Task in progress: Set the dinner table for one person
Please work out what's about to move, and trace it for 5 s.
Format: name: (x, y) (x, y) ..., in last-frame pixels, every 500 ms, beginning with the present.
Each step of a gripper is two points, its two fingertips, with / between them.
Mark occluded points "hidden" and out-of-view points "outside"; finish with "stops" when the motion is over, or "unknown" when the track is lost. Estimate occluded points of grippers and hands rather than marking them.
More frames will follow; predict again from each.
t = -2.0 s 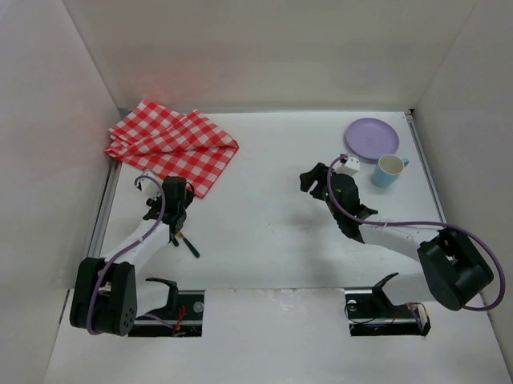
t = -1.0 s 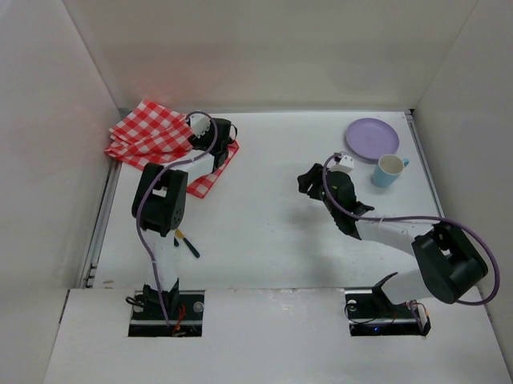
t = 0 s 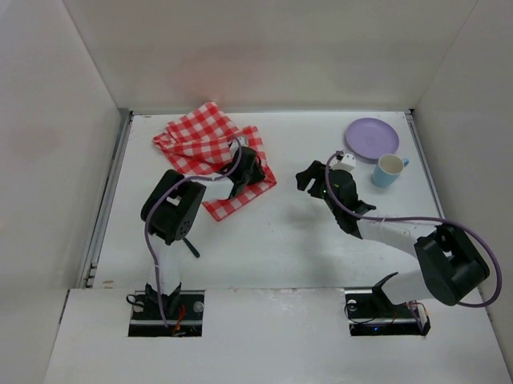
red checkered cloth: (216, 158) (222, 167) (226, 171) (229, 170) (231, 170) (232, 170) (231, 170) (232, 171) (250, 173) (262, 176) (269, 180)
robot's left gripper: (260, 175)/(263, 173) (246, 205)/(257, 203) (201, 213)/(211, 204) (189, 226)/(198, 216) (197, 216)/(199, 214) (197, 217)/(200, 213) (187, 226)/(196, 217) (194, 219)/(196, 217) (193, 219)/(194, 218) (187, 226)/(188, 224) (194, 227)/(195, 225)
robot's right gripper: (298, 174)/(315, 179) (286, 174)/(305, 178) (265, 165)/(279, 172) (264, 160)/(271, 165) (291, 161)/(292, 161) (308, 173)/(319, 180) (272, 166)/(282, 171) (276, 162)/(276, 162) (334, 186)/(334, 186) (338, 218)/(338, 218) (352, 220)/(353, 220)

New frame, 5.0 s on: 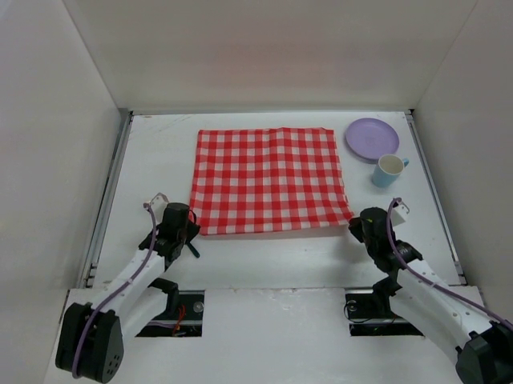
light blue mug: (388, 170) (388, 170) (388, 170) (388, 171) (386, 171) (386, 171) (372, 160) (326, 133) (321, 135) stops
robot's left gripper: (193, 226)/(195, 225) (190, 237)/(193, 234) (193, 222)/(199, 217) (240, 202)/(244, 200) (248, 199)/(254, 198) (247, 201)/(253, 200) (245, 201)/(252, 199) (241, 200)/(249, 198) stops
robot's right gripper: (353, 220)/(353, 220) (355, 221)/(356, 223) (358, 210)/(361, 212) (358, 159)/(365, 164) (405, 164)/(415, 174) (395, 172)/(399, 175) (392, 162)/(393, 163) (336, 134)/(337, 135) (333, 134)/(334, 134) (325, 132)/(340, 137) (383, 133)/(392, 143)

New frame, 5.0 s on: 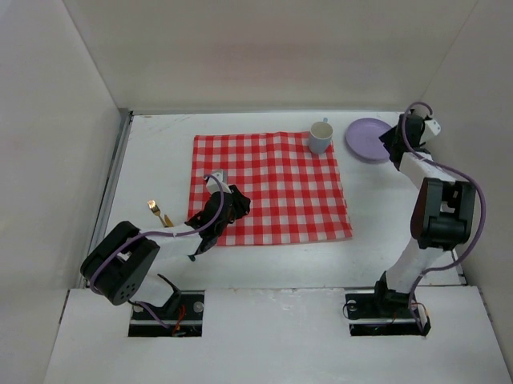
purple plate: (372, 138) (372, 138) (371, 138) (304, 113) (264, 174) (263, 186) stops
robot's left gripper: (241, 201)/(249, 199) (241, 201)/(249, 200) (240, 200)/(248, 199) (225, 198)/(232, 195) (210, 194)/(217, 190) (206, 196)/(213, 192) (182, 206)/(189, 200) (183, 246)/(188, 242) (186, 253)/(191, 249) stops
robot's right gripper: (386, 137)/(394, 147) (384, 155)/(387, 160) (388, 157)/(388, 157) (331, 127)/(331, 127) (291, 178)/(291, 178) (285, 189)/(291, 191) (288, 186)/(304, 190) (288, 190)/(304, 194) (287, 190)/(303, 194) (289, 191)/(305, 195) (298, 186)/(313, 191)

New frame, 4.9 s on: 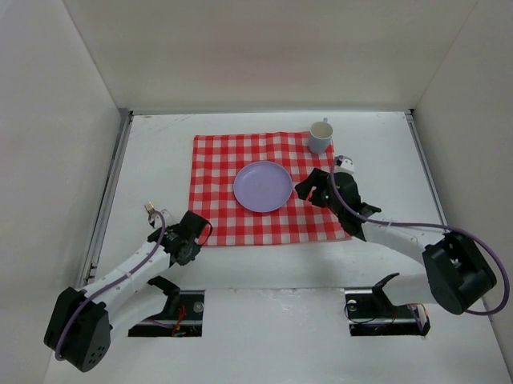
gold knife with dark handle: hidden hidden (284, 166) hidden hidden hidden (312, 189) stops
robot's left gripper: (188, 255)/(191, 252) (190, 234)/(194, 231) (260, 194)/(264, 193) (310, 197)/(314, 197) (314, 201)/(318, 200) (313, 207)/(318, 206) (296, 202)/(305, 200) (177, 225)/(184, 219) (156, 245)/(163, 235) (161, 237)/(164, 232) (163, 233)/(165, 230)
robot's right gripper: (297, 186)/(312, 191) (297, 186)/(312, 191) (315, 180)/(330, 187) (340, 177)/(353, 188) (339, 181)/(352, 192) (339, 181)/(352, 192) (339, 180)/(352, 191) (340, 183)/(345, 187) (335, 186)/(341, 191) (334, 182)/(340, 187) (331, 182)/(341, 190)

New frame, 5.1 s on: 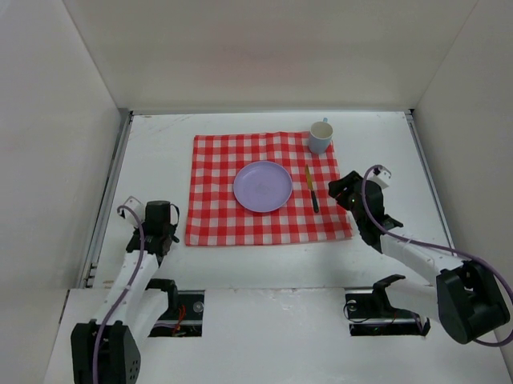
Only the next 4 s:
gold fork with dark handle: (160, 222) (199, 192) (216, 191) stops
robot's left gripper: (162, 231)/(165, 227) (193, 199)/(197, 197) (218, 199)/(222, 199) (216, 203)/(220, 203) (215, 203)/(219, 203) (213, 200)/(221, 200) (179, 184)/(208, 172) (140, 239)/(153, 212) (144, 239)/(156, 211)
robot's right gripper: (331, 182)/(341, 190) (330, 181)/(341, 189) (330, 181)/(341, 189) (329, 182)/(340, 190) (328, 183)/(340, 191) (328, 182)/(340, 191) (330, 178)/(344, 188) (346, 178)/(358, 190) (347, 181)/(358, 193)

